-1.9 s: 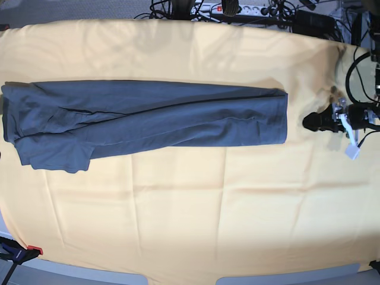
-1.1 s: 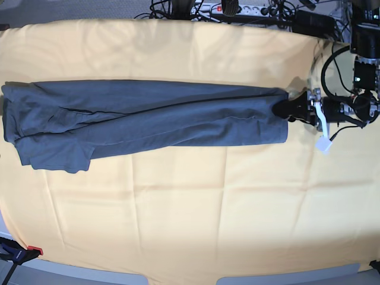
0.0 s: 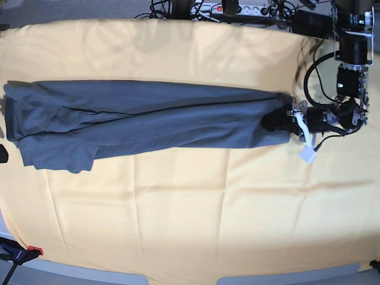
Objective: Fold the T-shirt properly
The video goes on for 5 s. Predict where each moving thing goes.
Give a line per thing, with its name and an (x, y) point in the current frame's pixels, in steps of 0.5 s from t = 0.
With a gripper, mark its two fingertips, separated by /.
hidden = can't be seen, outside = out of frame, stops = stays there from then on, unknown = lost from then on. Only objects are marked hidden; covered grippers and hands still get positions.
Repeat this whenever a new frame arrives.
dark blue T-shirt: (138, 121) (161, 120) (175, 124) (179, 130) (173, 131) (158, 131) (143, 131) (138, 131) stops
robot's left gripper: (265, 124)/(264, 124) (303, 127)/(302, 127) (306, 132)/(304, 131) (321, 153)/(320, 153) (295, 152)/(294, 152) (253, 154)/(253, 153) (206, 156)/(206, 156) (185, 148)/(180, 143) (204, 160)/(204, 160) (211, 153)/(211, 153) (214, 153)/(214, 153)
robot's right gripper: (6, 164)/outside (33, 154)/(26, 155) (73, 131)/(72, 131) (73, 128)/(72, 128) (78, 128)/(77, 128) (78, 128)/(77, 128) (78, 128)/(77, 128) (81, 128)/(76, 129) (82, 132)/(77, 133) (66, 175)/(52, 177) (47, 128)/(35, 126)

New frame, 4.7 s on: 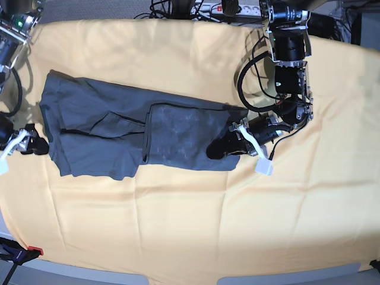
dark blue T-shirt: (138, 131) (138, 131) (138, 131) (138, 131) (140, 132) (132, 134) (134, 141) (151, 144) (175, 138) (190, 133) (191, 133)
robot's left gripper: (213, 153)/(213, 153) (214, 153)/(214, 153) (215, 153)/(214, 153) (216, 151)/(216, 151) (216, 152)/(216, 152) (251, 169)/(251, 169) (289, 152)/(289, 152) (287, 141)/(287, 141) (287, 141)/(287, 141) (287, 141)/(287, 141) (286, 132)/(286, 132)
robot's right gripper: (48, 153)/(36, 154) (58, 129)/(47, 125) (80, 130)/(72, 127) (86, 138)/(77, 134) (80, 137)/(79, 136) (69, 149)/(68, 149) (45, 179)/(43, 179) (156, 171)/(154, 172) (222, 151)/(220, 153) (277, 122)/(265, 154) (191, 187)/(190, 188)

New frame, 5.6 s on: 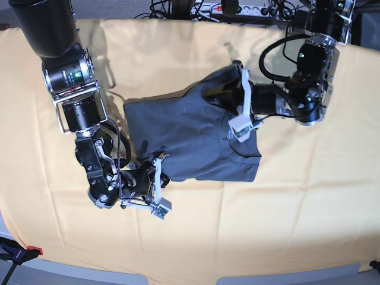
dark blue T-shirt: (194, 134) (192, 136) (190, 141) (193, 144) stops
robot's left gripper: (205, 95)/(205, 95) (199, 88)/(199, 88) (217, 125)/(217, 124) (224, 157)/(224, 157) (238, 195)/(237, 194) (267, 193)/(266, 193) (204, 151)/(204, 150) (184, 85)/(184, 85) (214, 96)/(214, 96) (221, 85)/(221, 85) (264, 133)/(263, 132)
robot's right gripper: (171, 183)/(171, 184) (160, 168)/(159, 169) (147, 137)/(147, 138) (150, 98)/(150, 99) (167, 85)/(166, 86) (137, 108)/(137, 109) (168, 108)/(168, 109) (169, 105)/(169, 106) (133, 112)/(133, 112) (147, 119)/(146, 120) (166, 110)/(165, 110)

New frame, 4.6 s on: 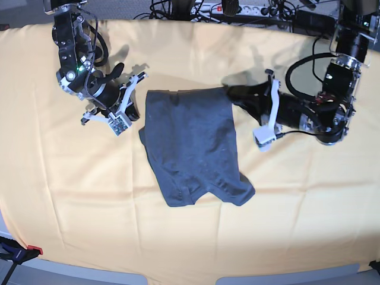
robot's left gripper: (229, 94)/(229, 94) (269, 133)/(269, 133) (267, 129)/(267, 129) (253, 131)/(253, 131) (261, 140)/(261, 140) (262, 140)/(261, 139) (263, 139)/(262, 139) (269, 138)/(269, 138) (281, 137)/(281, 136) (313, 90)/(313, 89) outside
robot's right gripper: (140, 120)/(139, 121) (172, 101)/(171, 102) (164, 103)/(163, 103) (172, 169)/(171, 170) (175, 193)/(175, 194) (173, 188)/(172, 189) (128, 191)/(127, 191) (144, 221)/(144, 221) (85, 156)/(85, 156) (53, 69)/(52, 70) outside

